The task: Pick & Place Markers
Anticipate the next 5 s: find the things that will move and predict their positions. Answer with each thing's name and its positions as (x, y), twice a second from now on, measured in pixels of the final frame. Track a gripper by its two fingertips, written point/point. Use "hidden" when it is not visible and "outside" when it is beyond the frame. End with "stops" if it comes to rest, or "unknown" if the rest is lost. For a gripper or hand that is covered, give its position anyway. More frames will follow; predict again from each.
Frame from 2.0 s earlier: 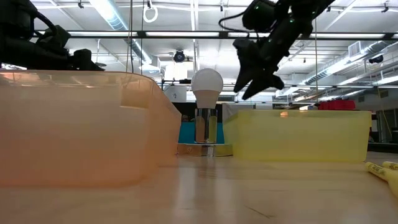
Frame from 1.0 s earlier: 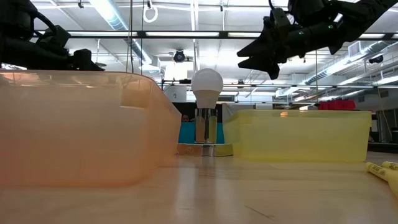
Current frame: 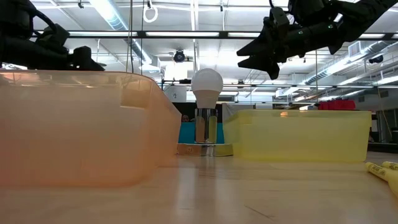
robot's left gripper: (87, 72)/(105, 68) (96, 72)/(110, 65) (97, 72)/(111, 64) (101, 79)/(113, 69) (105, 81)/(116, 71) (108, 79)/(118, 67) (104, 51)/(114, 39) (101, 26)/(110, 6) (85, 24)/(103, 4) (54, 24)/(88, 10) (34, 15)/(78, 6)
robot's right gripper: (238, 55)/(238, 65) (247, 43)/(246, 52) (274, 50)/(273, 58) (285, 59)/(284, 67) (294, 61)/(293, 72) (299, 57)/(299, 66) (299, 63)/(299, 71) stops

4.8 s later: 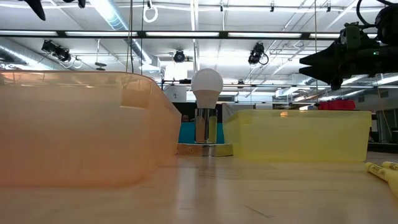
robot's left gripper: (42, 18)/(82, 7) (19, 12)/(66, 7) outside/(35, 4) outside/(16, 2) outside outside outside outside outside outside outside

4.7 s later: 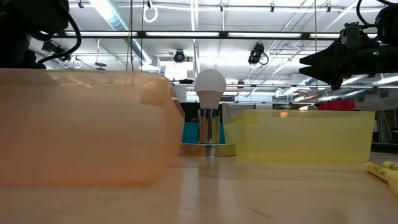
teal marker: hidden hidden hidden hidden hidden hidden hidden (65, 39) (112, 33) (173, 21) hidden
robot's left gripper: outside outside outside outside outside outside (30, 58)/(33, 57) (51, 43)/(53, 41) (111, 36)/(112, 35) (175, 26)/(176, 24) outside

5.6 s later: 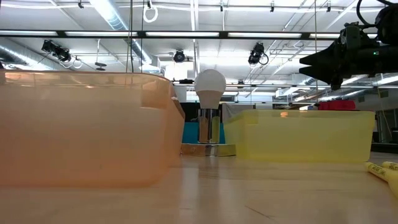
robot's right gripper: (299, 63)/(299, 71) (299, 63)/(299, 71) (300, 58)/(299, 68) (304, 30)/(300, 41) outside outside outside outside outside outside outside

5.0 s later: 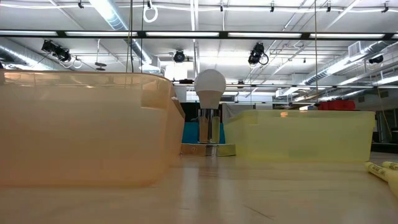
robot's left gripper: outside outside outside outside outside (169, 10)/outside (137, 37)/(129, 32) (119, 41)/(104, 37) (110, 63)/(94, 58) (110, 90)/(93, 87) (112, 110)/(94, 108)

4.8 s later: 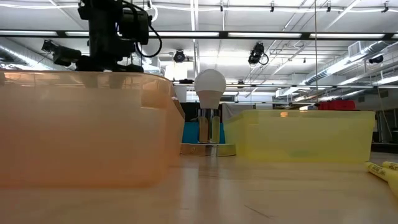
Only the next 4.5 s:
dark purple marker: hidden hidden hidden hidden hidden hidden hidden hidden (171, 27) (178, 1)
robot's left gripper: (114, 102)/(97, 101) (115, 120)/(98, 119) (114, 140)/(98, 140) (109, 148)/(93, 149) (101, 149)/(98, 149) (109, 141)/(106, 141) (132, 111)/(130, 110) (150, 75)/(149, 73) (174, 27)/(173, 25) outside

